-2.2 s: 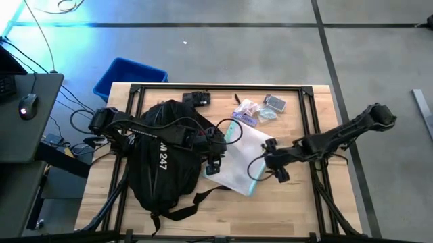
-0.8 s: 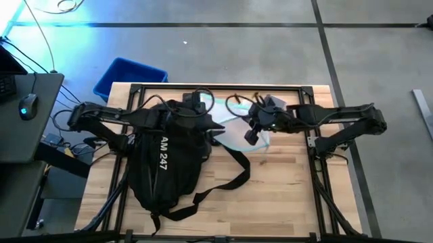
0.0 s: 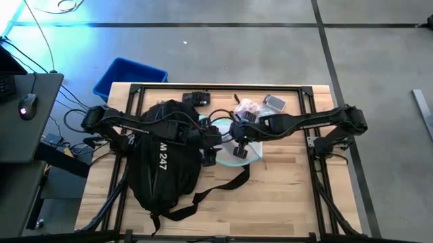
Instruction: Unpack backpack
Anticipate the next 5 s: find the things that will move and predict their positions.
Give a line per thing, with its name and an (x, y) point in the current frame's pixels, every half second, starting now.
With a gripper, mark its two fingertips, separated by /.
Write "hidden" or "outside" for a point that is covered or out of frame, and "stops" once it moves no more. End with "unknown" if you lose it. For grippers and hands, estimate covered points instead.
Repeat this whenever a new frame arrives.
white mesh pouch with teal trim: (230, 140) (230, 148) (229, 151) (229, 152) (228, 153) (228, 152) (229, 149) (238, 141) stops
pinkish plastic bag: (248, 109) (248, 109) (248, 109) (247, 109) (246, 110) (248, 111) (257, 113) (262, 146) (246, 149) (240, 148) (237, 147)
robot's left gripper: (221, 137)/(222, 147) (225, 133)/(226, 142) (224, 138)/(224, 138) (216, 145)/(216, 145) (218, 138)/(218, 138) (218, 134)/(218, 134) (219, 129)/(219, 129) (237, 131)/(237, 131) (237, 130)/(237, 130) (235, 134)/(235, 134) (228, 136)/(228, 136)
robot's right gripper: (232, 135)/(232, 135) (231, 143)/(231, 143) (234, 144)/(234, 140) (252, 123)/(256, 112) (244, 111)/(247, 105) (245, 112)/(247, 109) (254, 110)/(254, 110) (262, 149)/(262, 149) (241, 148)/(241, 148) (235, 135)/(238, 130) (246, 143)/(246, 136)

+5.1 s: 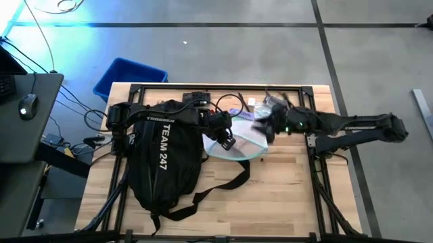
clear bluish plastic bag: (264, 113) (264, 113) (263, 112) (259, 112) (252, 119) (243, 131) (236, 140) hidden hidden hidden hidden
robot's right gripper: (251, 127)/(254, 122) (260, 116)/(268, 113) (258, 115)/(267, 113) (263, 119)/(263, 119) (255, 131)/(255, 131) (247, 155)/(247, 155) (237, 139)/(241, 135) (243, 155)/(242, 147) (245, 110)/(250, 106) (245, 111)/(251, 108) (246, 115)/(250, 112)

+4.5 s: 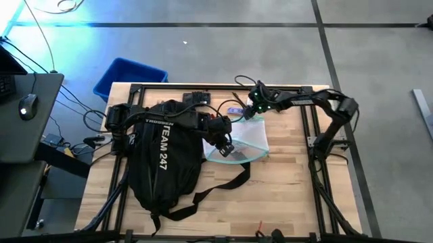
purple packet: (240, 111) (243, 111) (245, 115) (249, 124) (250, 126) (250, 126) (249, 124) (248, 129) (245, 144) (241, 150) (235, 144)
black pen: (240, 102) (242, 102) (243, 110) (244, 112) (244, 113) (244, 113) (244, 113) (244, 113) (245, 111) stops
robot's right gripper: (245, 111)/(251, 108) (246, 115)/(250, 112) (249, 115)/(249, 115) (253, 130)/(253, 130) (252, 125)/(253, 124) (253, 131)/(255, 123) (253, 125)/(254, 122) (256, 128)/(256, 128) (263, 174)/(263, 174) (239, 148)/(241, 148) (234, 139)/(238, 139)

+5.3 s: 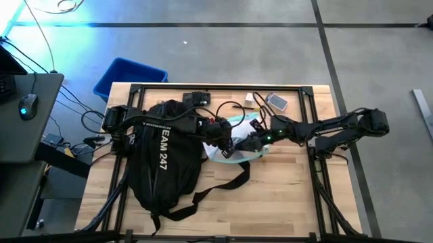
robot's right gripper: (235, 149)/(235, 146) (243, 124)/(243, 121) (248, 112)/(250, 106) (249, 111)/(251, 106) (251, 112)/(252, 108) (253, 114)/(253, 114) (252, 120)/(252, 120) (253, 112)/(253, 112) (246, 116)/(247, 111) (248, 112)/(250, 108) (263, 92)/(266, 87)

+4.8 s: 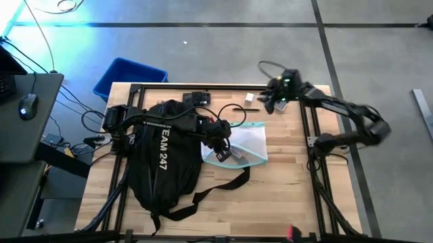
black pen: (246, 109) (246, 109) (246, 109) (246, 109) (246, 109) (247, 110) (248, 111) (246, 111) (240, 108) (235, 105) (234, 102)
robot's right gripper: (256, 99)/(258, 95) (267, 103)/(271, 99) (259, 114)/(261, 109) (253, 115)/(254, 110) (250, 109)/(252, 105) (252, 115)/(254, 111) (252, 118)/(254, 113) (254, 118)/(254, 118) (259, 118)/(259, 118) (262, 133)/(262, 133) (237, 109)/(240, 105)

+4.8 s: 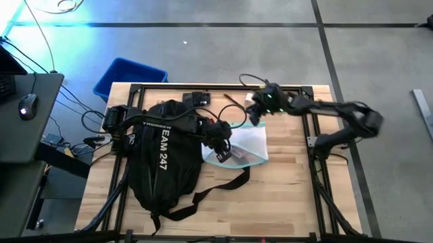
pinkish plastic bag: (236, 156) (225, 154) stops
purple packet: (234, 151) (224, 149) stops
black pen: (234, 102) (234, 102) (234, 102) (238, 116) (248, 118) (255, 115) stops
robot's left gripper: (226, 146)/(226, 146) (212, 147)/(212, 147) (212, 147)/(212, 147) (212, 146)/(212, 146) (214, 145)/(214, 145) (214, 147)/(214, 147) stops
robot's right gripper: (244, 112)/(245, 110) (230, 105)/(234, 101) (236, 109)/(238, 107) (244, 122)/(244, 122) (253, 132)/(253, 132) (256, 114)/(256, 114) (261, 114)/(263, 111) (258, 116)/(259, 113) (260, 118)/(262, 114) (259, 118)/(260, 117) (259, 118)/(259, 117)

